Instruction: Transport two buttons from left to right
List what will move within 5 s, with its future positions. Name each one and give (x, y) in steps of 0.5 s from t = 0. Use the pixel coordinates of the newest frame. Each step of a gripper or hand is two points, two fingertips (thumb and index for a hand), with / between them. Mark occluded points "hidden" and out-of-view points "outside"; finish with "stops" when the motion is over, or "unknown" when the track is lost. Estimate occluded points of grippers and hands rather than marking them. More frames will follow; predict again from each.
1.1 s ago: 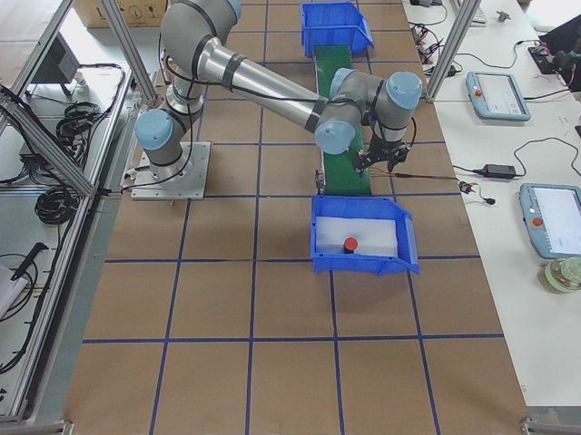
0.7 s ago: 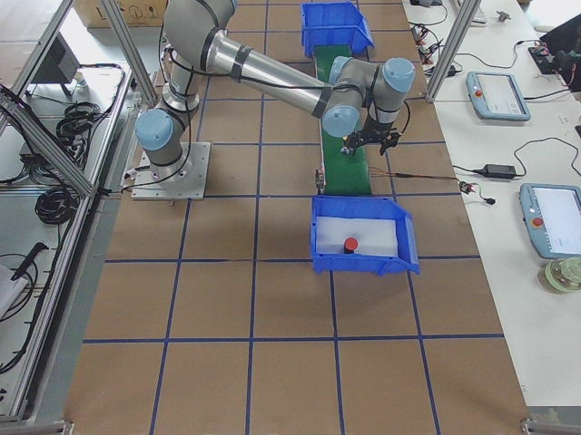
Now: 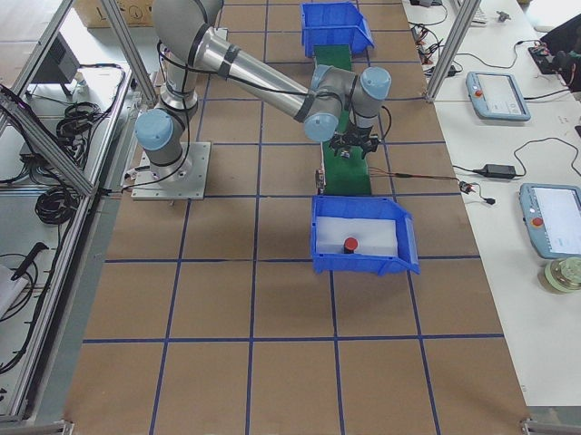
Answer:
yellow push button: (346, 150) (347, 153) (348, 156) (348, 158) (349, 159) (351, 159) (362, 155) (364, 179) (366, 206) (367, 223) (365, 224)
robot's right gripper: (335, 155)/(361, 158) (333, 156)/(358, 159) (335, 157)/(360, 159) (335, 158)/(360, 160) (337, 160)/(359, 161) (347, 162)/(357, 162) (358, 158)/(369, 157) (360, 183)/(372, 183) (360, 210)/(372, 210) (360, 226)/(371, 226) (356, 226)/(367, 226)

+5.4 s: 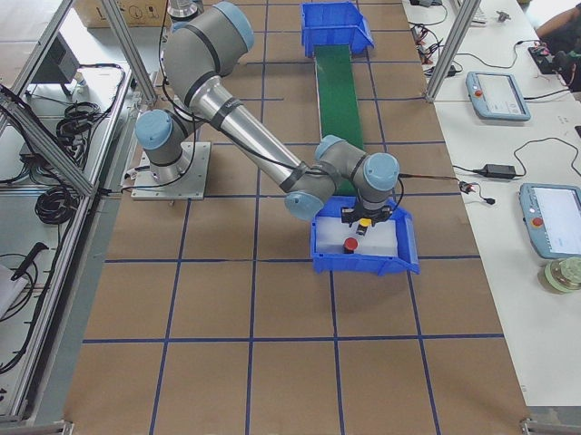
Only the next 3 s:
human hand: outside (518, 6)/(516, 3) (515, 8)/(511, 4) (509, 11)/(505, 7) stops
robot's right gripper: (351, 225)/(372, 225) (342, 176)/(374, 178) (331, 103)/(361, 109) (320, 61)/(343, 73) (317, 47)/(329, 63) (320, 46)/(326, 64) (321, 48)/(325, 66)

